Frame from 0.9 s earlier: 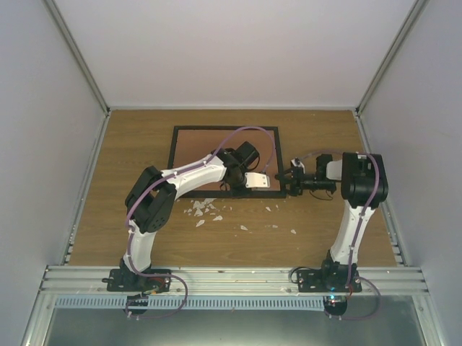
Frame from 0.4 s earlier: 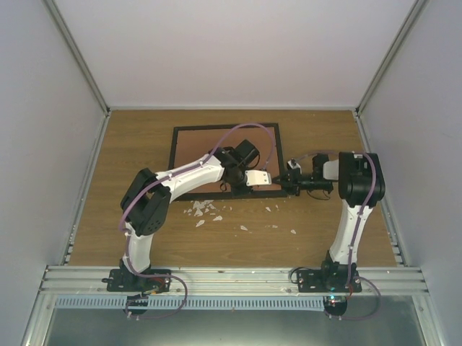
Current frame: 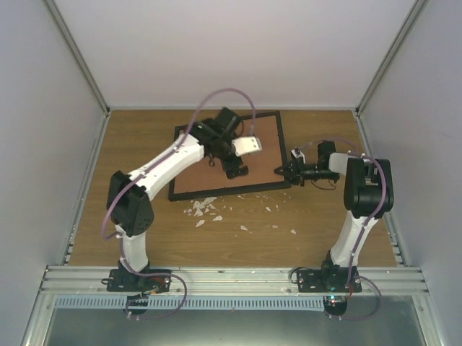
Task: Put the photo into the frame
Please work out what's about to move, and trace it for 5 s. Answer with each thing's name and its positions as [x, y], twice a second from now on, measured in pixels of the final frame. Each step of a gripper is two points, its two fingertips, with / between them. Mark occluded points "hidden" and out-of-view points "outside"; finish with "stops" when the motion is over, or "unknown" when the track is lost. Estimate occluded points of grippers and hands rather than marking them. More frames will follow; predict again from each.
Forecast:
black picture frame with flower photo: [228, 155] [241, 117] [261, 102] [234, 149] [231, 173] [233, 181] [233, 181] [233, 181] [235, 181] [238, 184] [240, 188]
robot's left gripper: [238, 149]/[246, 174] [187, 107]/[208, 125] [158, 103]/[182, 113] [142, 112]/[164, 116] [145, 119]/[166, 123] [147, 120]/[167, 124] [170, 157]/[188, 165] [162, 182]/[174, 193] [186, 203]/[191, 216] [237, 208]/[240, 224] [218, 129]/[229, 145]
robot's right gripper: [275, 171]/[276, 175] [288, 136]/[291, 136] [299, 120]/[305, 113] [267, 173]/[267, 165] [260, 221]/[257, 200] [254, 234]/[248, 205] [267, 181]/[277, 163] [291, 175]/[299, 172] [276, 160]/[282, 157] [240, 141]/[245, 136] [273, 164]/[283, 157]

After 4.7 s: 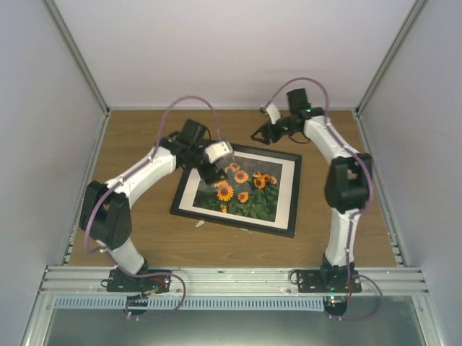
black picture frame with flower photo: [239, 187] [241, 190] [242, 193] [240, 194] [234, 194] [233, 194] [231, 192] [230, 187] [230, 183] stops
robot's left gripper: [220, 162]/[228, 179] [217, 131]/[228, 145] [215, 140]/[225, 152] [184, 175]/[192, 184] [183, 161]/[193, 171] [192, 168]/[201, 177] [186, 182]/[195, 193] [182, 186]/[192, 196] [179, 185]/[192, 196] [166, 162]/[182, 171] [164, 160]/[181, 169]
robot's right gripper: [252, 138]/[260, 131] [282, 187]/[294, 182] [288, 184]/[298, 178] [260, 141]/[266, 136] [275, 151]/[283, 142] [302, 208]/[308, 202] [289, 184]/[294, 179] [276, 162]/[281, 158] [268, 155]/[273, 151] [283, 183]/[288, 178] [274, 201]/[278, 195]

